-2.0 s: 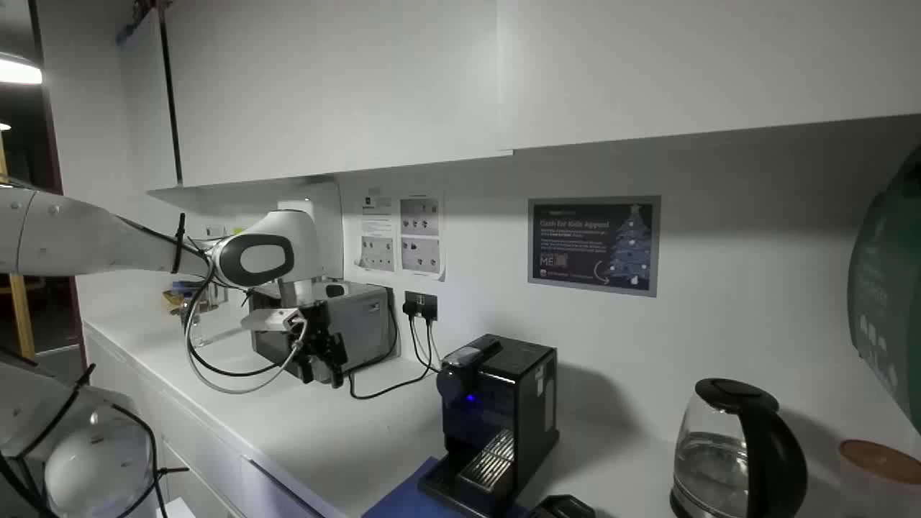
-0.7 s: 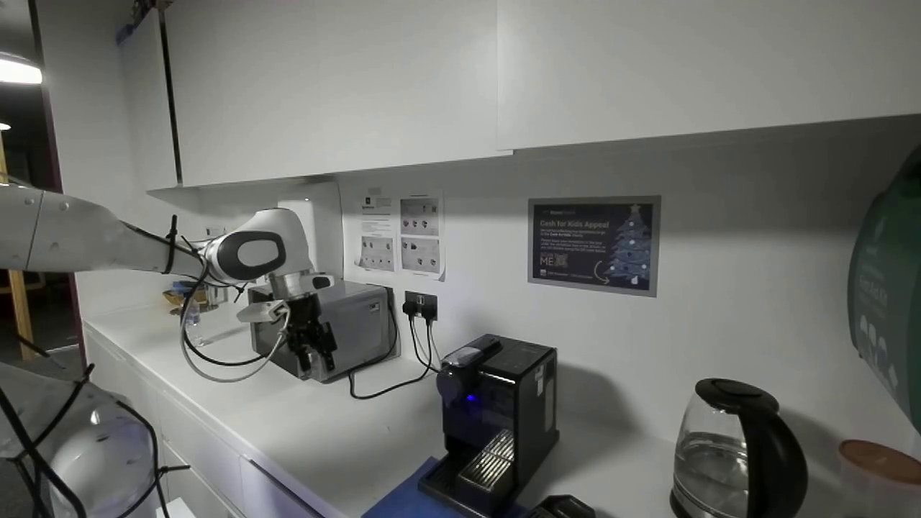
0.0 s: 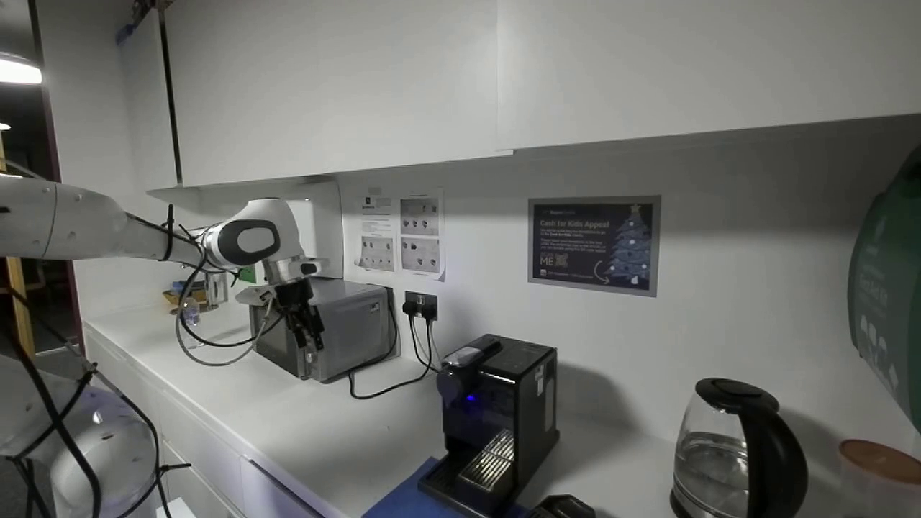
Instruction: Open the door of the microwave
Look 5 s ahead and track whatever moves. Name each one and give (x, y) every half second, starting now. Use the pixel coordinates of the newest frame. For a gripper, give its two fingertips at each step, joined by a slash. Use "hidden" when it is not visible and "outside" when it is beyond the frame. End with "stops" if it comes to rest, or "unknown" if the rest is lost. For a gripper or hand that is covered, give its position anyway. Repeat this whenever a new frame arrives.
gripper: (321, 351)/(305, 347) (314, 337)/(307, 327) (307, 333)/(306, 317) (305, 332)/(306, 315) (297, 326)/(297, 312) (287, 320)/(286, 308) (283, 320)/(284, 309) (285, 317)/(285, 308) (284, 318)/(284, 308) (276, 316)/(277, 307) (272, 313)/(273, 303)

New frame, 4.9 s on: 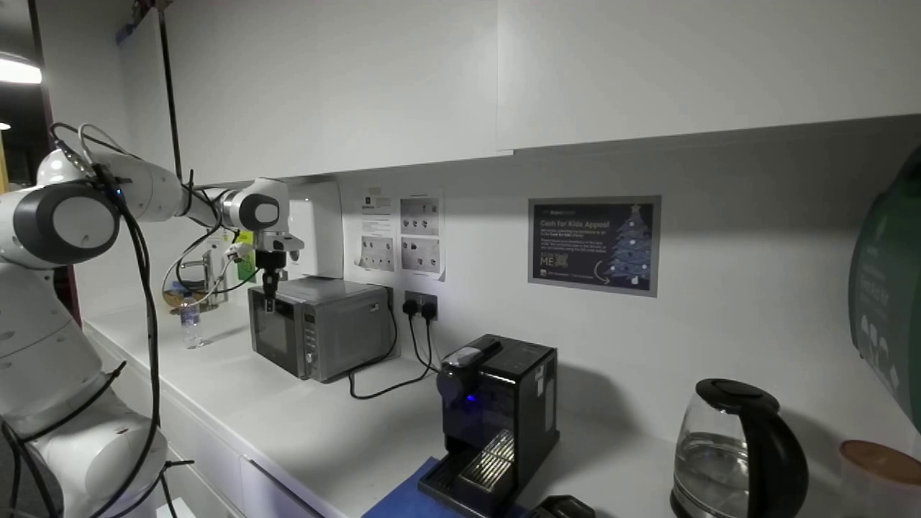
gripper: (272, 313)/(273, 304) (269, 311)/(276, 301) (277, 313)/(288, 303) (288, 309)/(301, 297) (282, 309)/(296, 297) (284, 311)/(298, 299) stops

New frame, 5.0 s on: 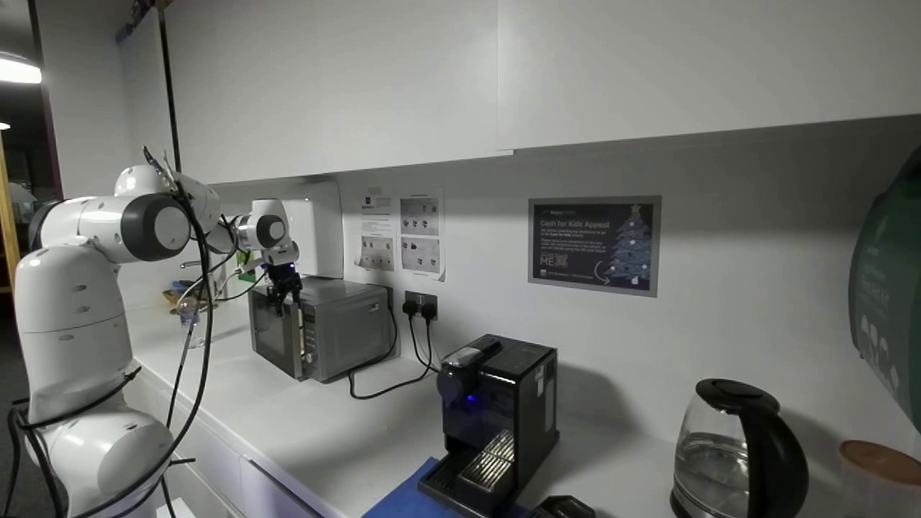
gripper: (284, 318)/(298, 306) (282, 320)/(297, 309) (276, 321)/(290, 309) (272, 321)/(286, 310) (265, 321)/(280, 310) (262, 321)/(277, 310) (258, 321)/(272, 310) (252, 322)/(266, 311) (252, 321)/(266, 311) (249, 320)/(264, 310) (248, 310)/(262, 300)

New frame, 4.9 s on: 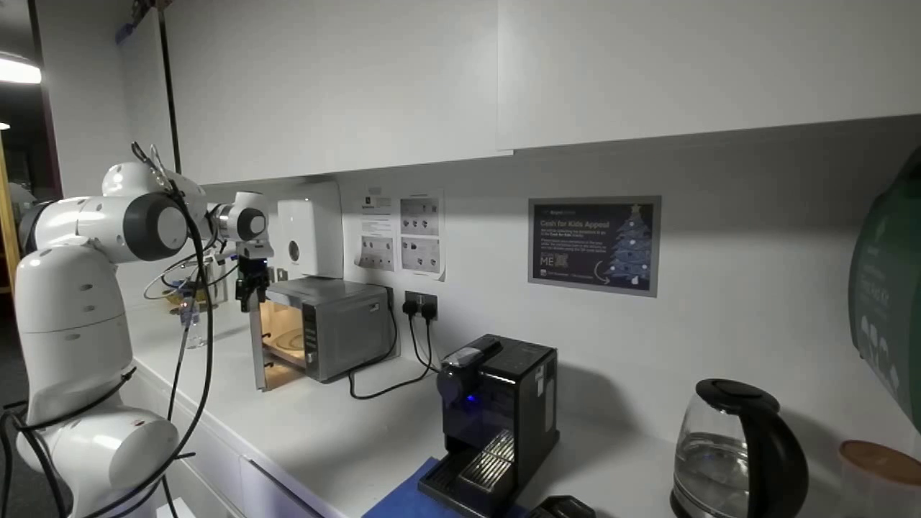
gripper: (248, 313)/(263, 303) (248, 306)/(262, 296) (258, 300)/(266, 289) (272, 301)/(273, 289) (275, 312)/(271, 300) (271, 318)/(266, 305) (267, 321)/(262, 308) (264, 322)/(259, 308) (256, 322)/(252, 308) stops

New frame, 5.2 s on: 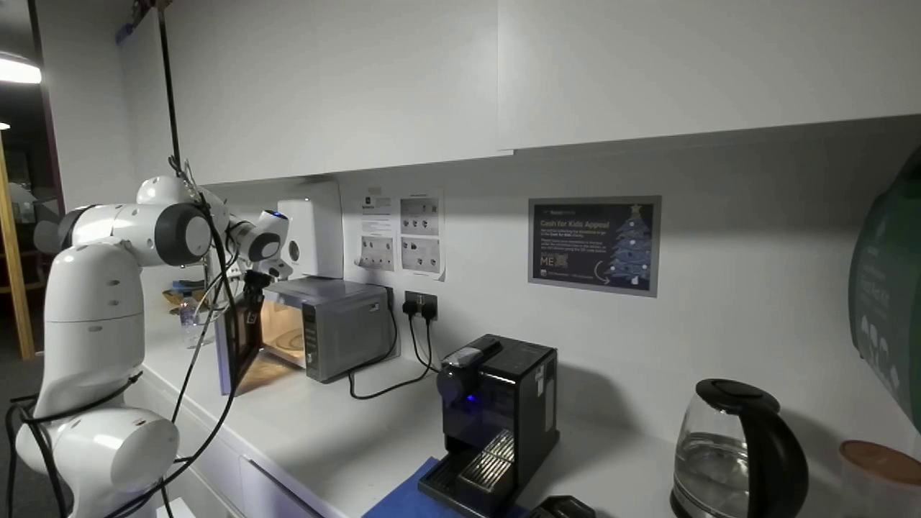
microwave door: (239, 338) (228, 340) (216, 340) (214, 340) (211, 340) (202, 338) stops
gripper: (251, 323)/(246, 309) (244, 323)/(238, 309) (234, 323)/(226, 310) (235, 323)/(228, 309) (236, 324)/(227, 310) (229, 328)/(219, 314) (231, 326)/(220, 312) (235, 320)/(225, 306) (236, 314)/(224, 302) (247, 304)/(235, 295) (248, 289)/(236, 285)

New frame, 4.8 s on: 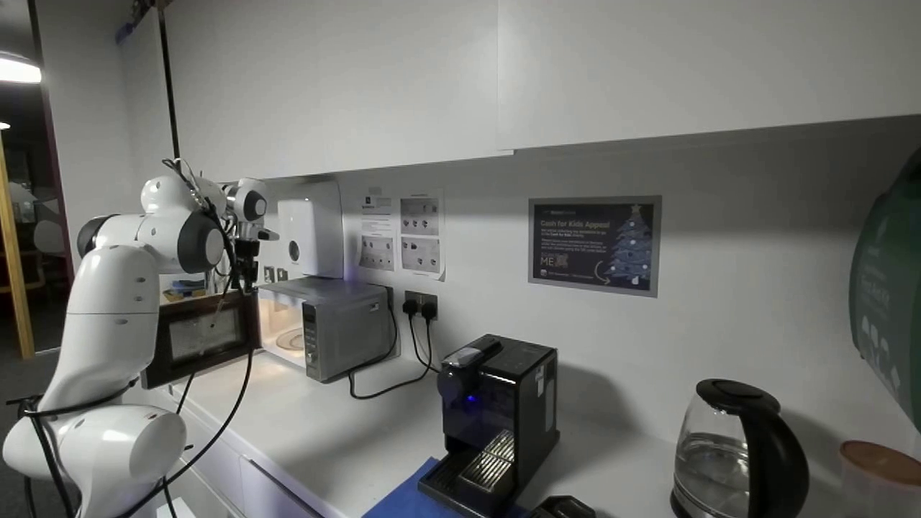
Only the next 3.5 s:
gripper: (248, 296)/(236, 290) (243, 279)/(231, 275) (236, 262)/(224, 259) (230, 255)/(220, 253) (217, 255)/(208, 253) (211, 259)/(200, 259) (216, 272)/(204, 269) (216, 273)/(204, 270)

